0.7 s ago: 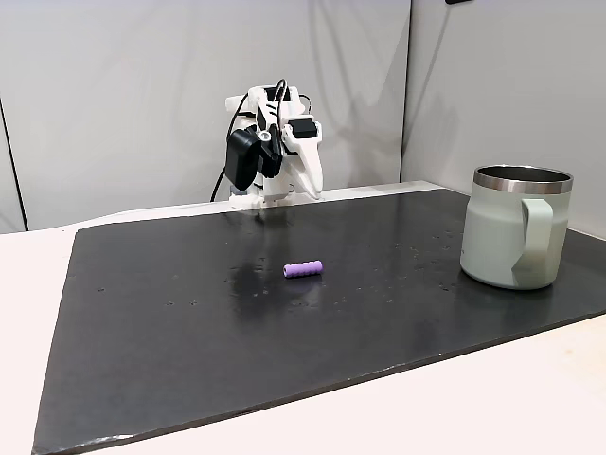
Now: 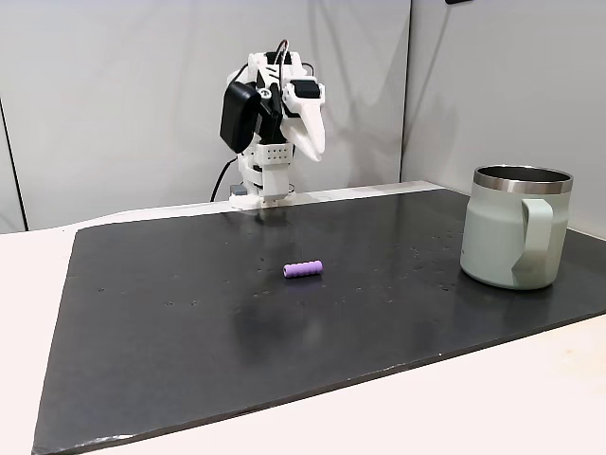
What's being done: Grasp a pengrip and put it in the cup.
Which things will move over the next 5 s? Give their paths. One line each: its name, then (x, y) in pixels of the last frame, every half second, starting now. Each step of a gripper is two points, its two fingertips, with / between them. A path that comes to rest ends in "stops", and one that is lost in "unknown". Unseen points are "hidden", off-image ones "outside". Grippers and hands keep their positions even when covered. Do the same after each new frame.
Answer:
purple pen grip: (303, 269) (303, 269) (303, 269) (303, 269) (303, 269) (303, 269) (303, 268) (303, 259) (309, 216) (343, 134) (412, 94)
white robot gripper: (320, 154)/(316, 160) (311, 158)/(307, 164) (307, 183)/(303, 186) (304, 215)/(301, 211) (301, 246)/(298, 237) (300, 268)/(297, 253) (301, 282)/(298, 266) (299, 268)/(298, 261) (305, 223)/(304, 220) (340, 137)/(336, 139) (413, 93)/(405, 103)

